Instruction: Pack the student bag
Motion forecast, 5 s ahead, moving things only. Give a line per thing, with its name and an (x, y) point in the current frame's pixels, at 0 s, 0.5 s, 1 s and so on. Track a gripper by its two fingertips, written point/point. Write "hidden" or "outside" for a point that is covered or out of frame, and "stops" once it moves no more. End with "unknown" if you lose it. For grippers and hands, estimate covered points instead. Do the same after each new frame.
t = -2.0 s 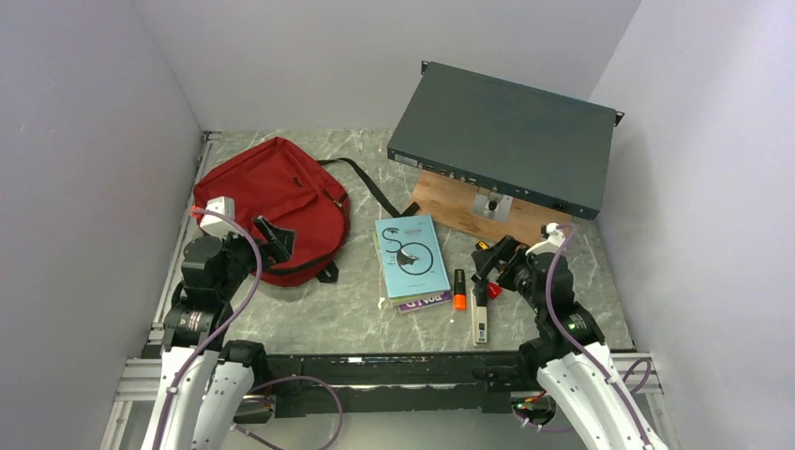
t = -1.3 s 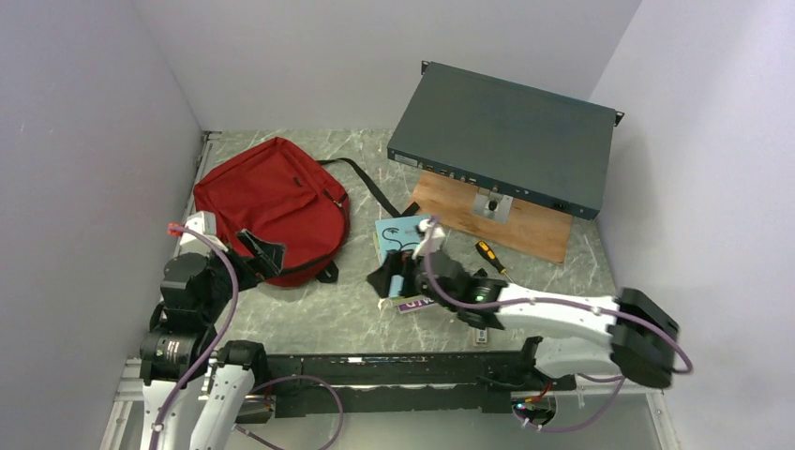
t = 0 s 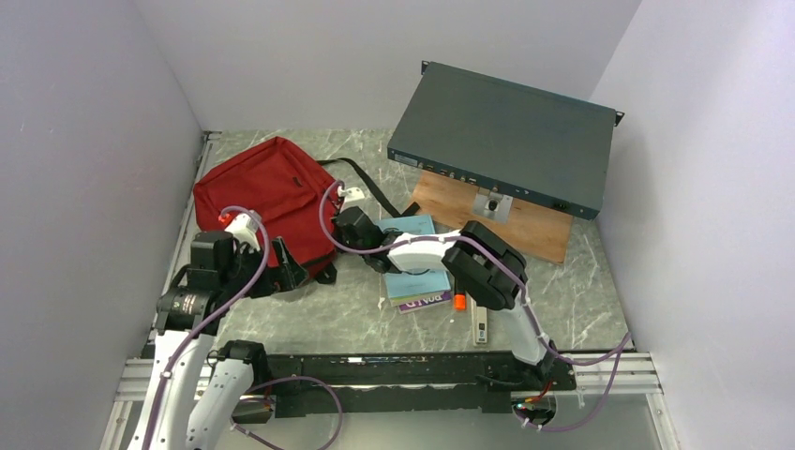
red backpack: (271, 211) (286, 258) stops
robot's left gripper: (274, 280)/(306, 273) (299, 285)/(323, 274) (308, 290)/(329, 278) (300, 272)/(325, 260) (319, 256)/(338, 243) (326, 261)/(341, 250) stops
robot's right gripper: (332, 237)/(332, 237) (325, 308)/(332, 304) (350, 270)/(364, 254) (352, 281)/(355, 265) (355, 279)/(355, 266) (355, 276)/(354, 262) (355, 275)/(354, 262) (355, 282)/(353, 269) (353, 281)/(350, 267) (356, 286)/(356, 285) (359, 306)/(359, 305)

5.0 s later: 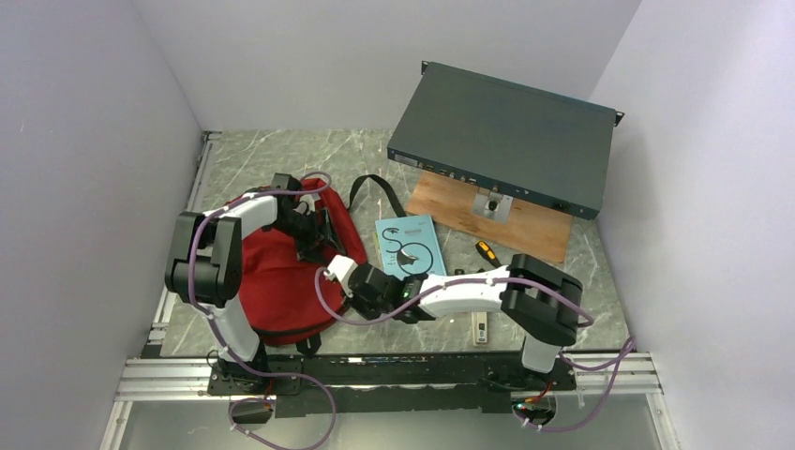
red backpack: (289, 259) (284, 258) (283, 255) (283, 255) (281, 254) (281, 254) (282, 252) (282, 251) (289, 249) (298, 246) (307, 243)
robot's left gripper: (325, 263)/(343, 253) (320, 261)/(338, 249) (316, 246)/(341, 228) (286, 262)/(316, 255) (309, 298)/(332, 294) (329, 317)/(353, 316) (335, 306)/(353, 302) (337, 296)/(359, 290) (341, 290)/(353, 286) (345, 285)/(345, 285) (332, 325)/(332, 325)
robot's right gripper: (358, 306)/(358, 306) (352, 296)/(353, 296) (343, 307)/(345, 305) (338, 301)/(355, 291) (334, 276)/(349, 276) (340, 283)/(340, 283) (332, 270)/(332, 270) (333, 270)/(333, 270) (332, 269)/(332, 269) (337, 266)/(337, 266) (384, 242)/(386, 242)

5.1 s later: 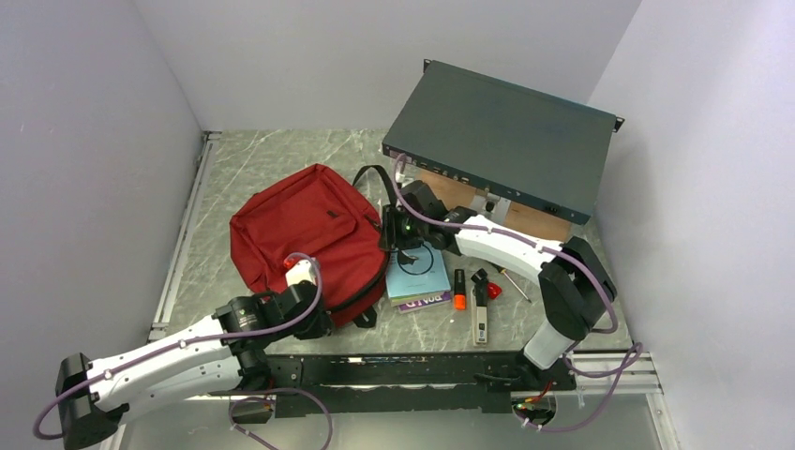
robot's left gripper: (332, 325)/(332, 325) (338, 319)/(338, 319) (339, 318)/(339, 318) (334, 321)/(334, 321) (283, 301)/(283, 301) (254, 310)/(285, 286) (309, 278)/(337, 269) (345, 282)/(378, 288) (310, 282)/(339, 269) (314, 267)/(339, 260) (330, 291)/(351, 289)
robot's right gripper: (379, 246)/(391, 245) (351, 282)/(374, 279) (353, 285)/(366, 293) (357, 284)/(358, 285) (367, 272)/(367, 272) (341, 275)/(346, 276) (368, 287)/(392, 276) (431, 283)/(456, 284) (431, 282)/(455, 284) (433, 285)/(451, 289) (439, 276)/(450, 284)

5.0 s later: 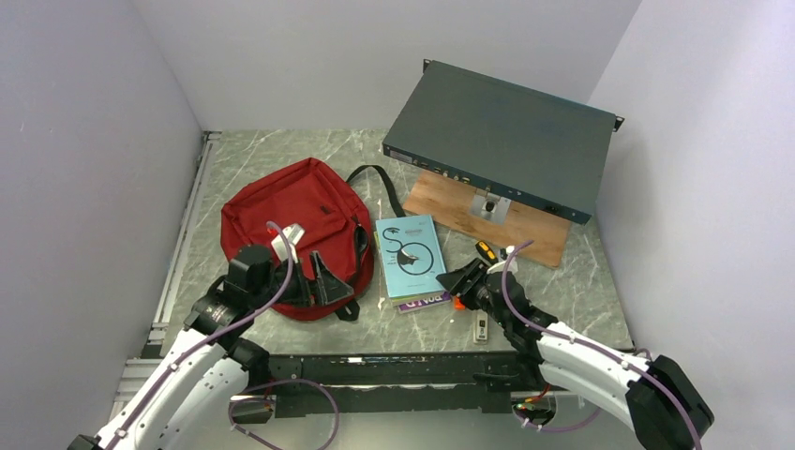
light blue book: (411, 256) (412, 252) (407, 258) (400, 259) (392, 248) (381, 235) (364, 223) (354, 214) (385, 229) (406, 246) (413, 261)
robot's left gripper: (330, 292)/(352, 290) (335, 295)/(358, 294) (352, 284)/(371, 276) (347, 283)/(360, 266) (366, 280)/(374, 262) (365, 258)/(365, 256) (354, 248)/(354, 248) (347, 249)/(342, 244) (316, 274)/(347, 268) (336, 264)/(360, 261) (346, 254)/(360, 253)
robot's right gripper: (439, 276)/(450, 284) (440, 276)/(441, 276) (442, 274)/(442, 275) (432, 271)/(432, 272) (433, 259)/(433, 260) (424, 255)/(424, 255) (385, 259)/(388, 264) (364, 250)/(366, 250) (406, 259)/(409, 258) (427, 283)/(430, 282) (433, 294)/(435, 293)

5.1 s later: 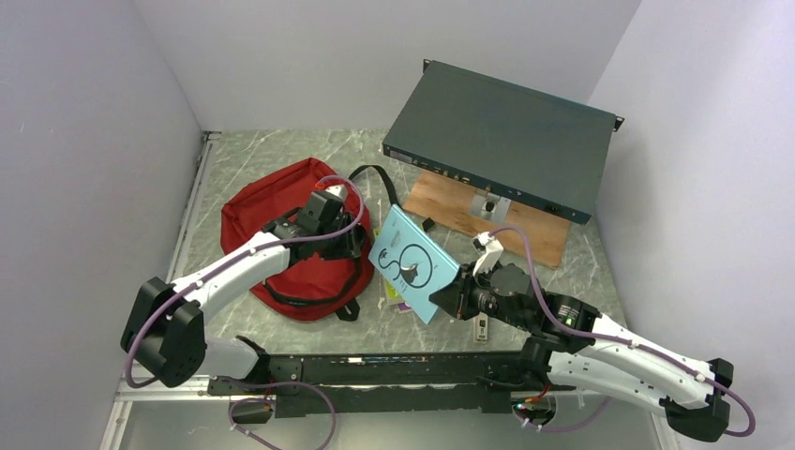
light blue book: (414, 264) (390, 280) (366, 285) (351, 262) (345, 254) (344, 271) hidden hidden hidden hidden hidden
robot's left gripper: (346, 253)/(358, 252) (345, 233)/(345, 233) (336, 230)/(336, 230) (316, 241)/(341, 248) (309, 249)/(323, 254) (299, 219)/(299, 219) (299, 219)/(299, 219) (298, 215)/(298, 215) stops
robot's right gripper: (433, 295)/(435, 294) (427, 309)/(430, 308) (387, 313)/(389, 313) (367, 275)/(369, 276) (366, 272)/(367, 273) (364, 288)/(366, 289) (333, 251)/(335, 252) (309, 246)/(311, 248) (302, 244)/(308, 248) (312, 246)/(312, 246) (308, 228)/(308, 228)

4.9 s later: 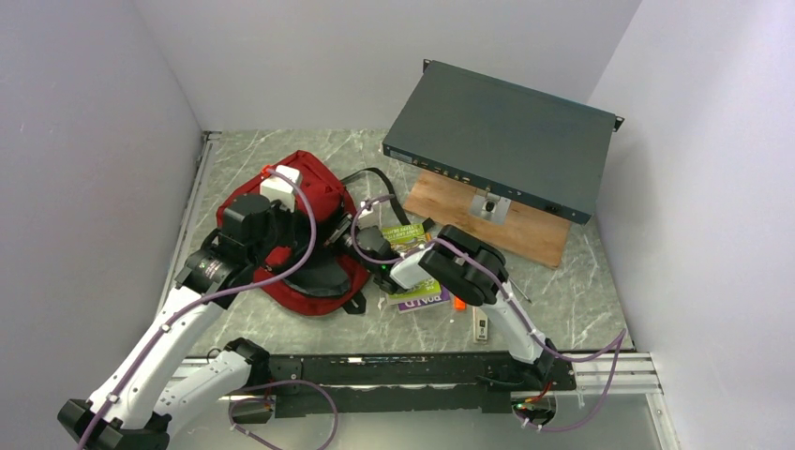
robot's left gripper: (294, 215)/(294, 215) (293, 215)/(293, 215) (306, 227)/(306, 227) (319, 277)/(339, 279) (368, 312)/(392, 310) (374, 305)/(398, 290) (390, 296)/(404, 279) (388, 287)/(392, 281) (384, 289)/(386, 285) (382, 295)/(386, 287) (388, 296)/(395, 282)
robot's right gripper: (305, 228)/(305, 228) (317, 245)/(319, 247) (369, 278)/(386, 273) (417, 287)/(437, 283) (417, 287)/(436, 283) (416, 288)/(434, 284) (418, 286)/(437, 282) (419, 287)/(437, 284) (417, 288)/(435, 286) (418, 293)/(425, 292) (417, 292)/(423, 292)

